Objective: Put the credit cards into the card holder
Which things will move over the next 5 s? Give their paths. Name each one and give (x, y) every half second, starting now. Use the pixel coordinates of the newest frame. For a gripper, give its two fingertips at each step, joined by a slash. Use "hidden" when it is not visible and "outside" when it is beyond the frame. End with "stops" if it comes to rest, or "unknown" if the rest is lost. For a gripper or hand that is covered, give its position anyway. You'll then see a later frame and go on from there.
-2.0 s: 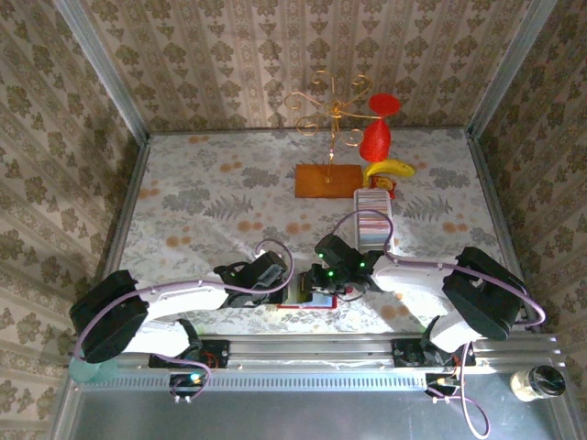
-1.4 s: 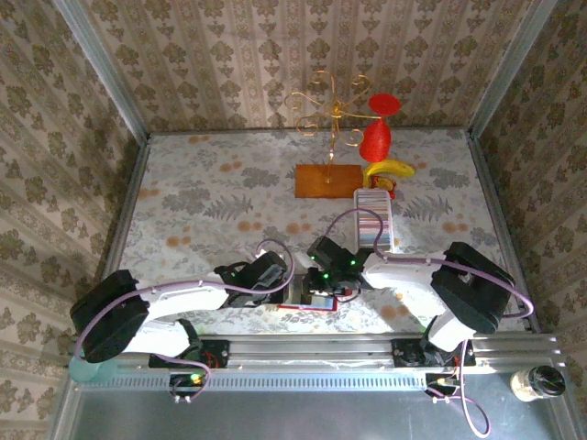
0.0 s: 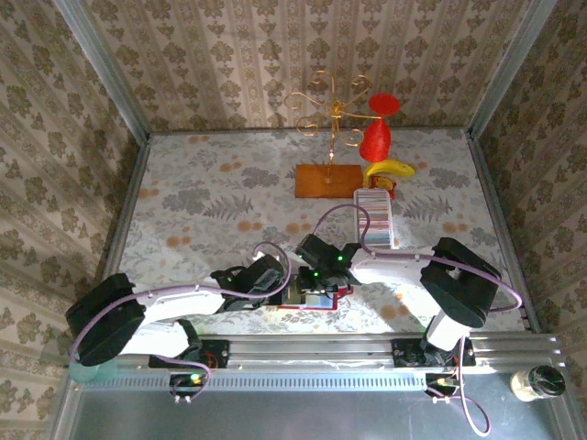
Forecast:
robot's left gripper: (282, 291)/(286, 291) (278, 293)/(284, 293) (282, 294)/(285, 294) (283, 293)/(286, 293) (284, 293)/(287, 293) (284, 294)/(287, 294) (284, 294)/(289, 294) (282, 294)/(289, 294) (279, 295)/(285, 295) (266, 292)/(275, 292) (268, 284)/(280, 284)
robot's right gripper: (301, 291)/(307, 291) (303, 291)/(309, 291) (305, 292)/(306, 292) (303, 290)/(307, 290) (313, 290)/(324, 291) (313, 292)/(326, 294) (319, 290)/(319, 290) (320, 290)/(321, 290) (297, 288)/(307, 290) (287, 282)/(304, 286) (308, 250)/(328, 243)

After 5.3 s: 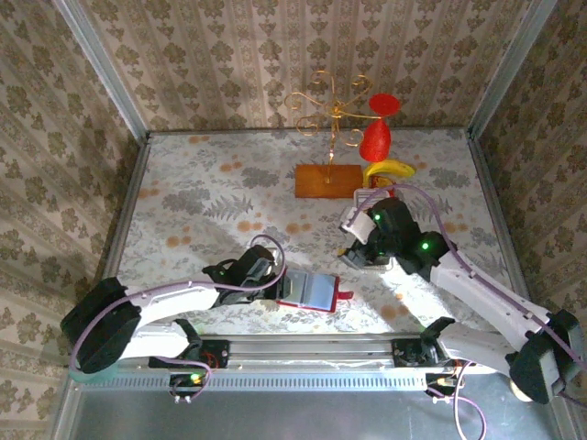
black and gold credit card: hidden hidden hidden hidden hidden hidden hidden (360, 248) (351, 267) (335, 281) (325, 282)
robot's right gripper: (340, 251)/(356, 224) (369, 264)/(368, 231) (372, 260)/(366, 230) (374, 257)/(370, 240) (375, 254)/(372, 246) (375, 252)/(374, 248) (373, 256)/(373, 256) (360, 249)/(360, 249) (355, 266)/(355, 266) (332, 277)/(332, 277) (326, 277)/(326, 277)

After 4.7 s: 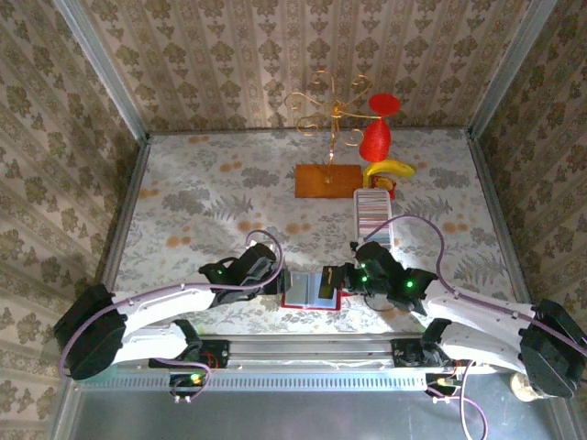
black and gold credit card: (328, 282) (323, 282) (318, 280) (316, 283) (313, 284) stops
robot's left gripper: (271, 278)/(287, 278) (273, 281)/(286, 281) (275, 283)/(287, 283) (278, 285)/(289, 285) (280, 287)/(290, 287) (281, 289)/(291, 290) stops
robot's right gripper: (331, 279)/(331, 279) (323, 277)/(323, 277) (319, 277)/(319, 277) (317, 280)/(317, 280) stops

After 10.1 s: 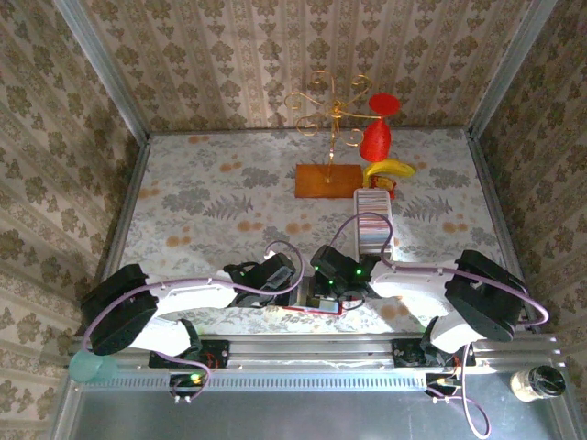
black and gold credit card: (314, 292) (306, 291) (304, 291) (301, 291) stops
robot's right gripper: (314, 292)/(322, 293) (308, 291)/(316, 292) (312, 292)/(315, 292) (307, 290)/(309, 290) (305, 290)/(307, 290) (307, 282)/(313, 283) (328, 289)/(337, 290) (327, 290)/(337, 291) (324, 292)/(335, 293) (318, 293)/(332, 295) (307, 290)/(320, 292)

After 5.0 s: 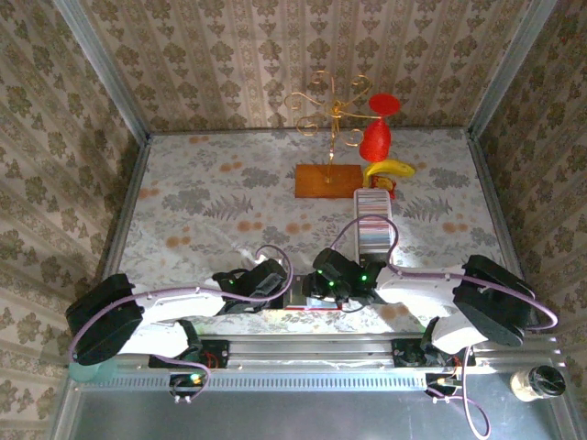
robot's left gripper: (282, 294)/(288, 295) (283, 294)/(288, 295) (278, 292)/(284, 292) (262, 288)/(271, 288) (259, 286)/(273, 286) (268, 285)/(283, 285) (269, 283)/(284, 284) stops
robot's right gripper: (307, 290)/(320, 292) (298, 287)/(310, 290) (290, 284)/(301, 288) (274, 279)/(284, 283) (293, 238)/(305, 236) (358, 263)/(361, 242) (378, 267)/(375, 242) (374, 265)/(370, 242) (373, 256)/(371, 243) (374, 253)/(373, 249) (375, 252)/(375, 252)

